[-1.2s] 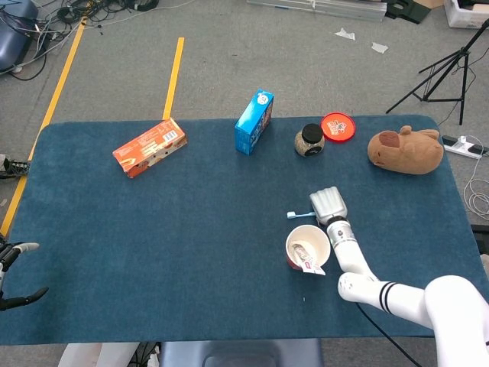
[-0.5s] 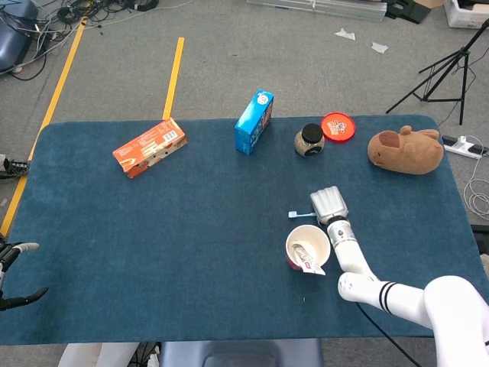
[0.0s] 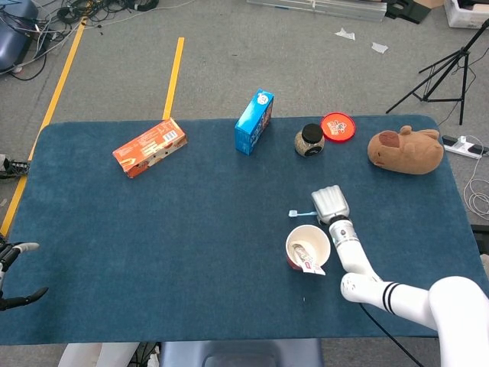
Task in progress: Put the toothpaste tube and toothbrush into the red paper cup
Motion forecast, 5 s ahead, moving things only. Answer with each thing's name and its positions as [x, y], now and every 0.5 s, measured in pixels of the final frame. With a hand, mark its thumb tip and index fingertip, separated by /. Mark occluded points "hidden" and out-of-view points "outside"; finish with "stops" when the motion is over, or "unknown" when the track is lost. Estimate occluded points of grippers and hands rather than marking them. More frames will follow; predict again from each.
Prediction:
light blue toothbrush: [310, 213] [317, 208] [325, 202] [314, 215] [299, 235] [295, 243] [295, 246] [296, 248] [293, 242] stops
left robot hand: [47, 289]/[38, 245] [49, 289]/[40, 246] [52, 291]/[44, 248] [53, 291]/[45, 248] [52, 291]/[45, 248] [52, 291]/[44, 248] [51, 291]/[43, 248] [52, 291]/[44, 248] [53, 291]/[46, 248] [56, 286]/[50, 242] [57, 275]/[53, 229]
right robot hand: [320, 215]/[317, 207] [326, 211]/[323, 202] [333, 206]/[333, 198] [322, 219]/[322, 211] [306, 239]/[305, 231] [300, 248]/[299, 239] [299, 250]/[297, 241] [303, 255]/[301, 240] [317, 258]/[312, 234] [369, 257]/[364, 229] [432, 256]/[428, 217]

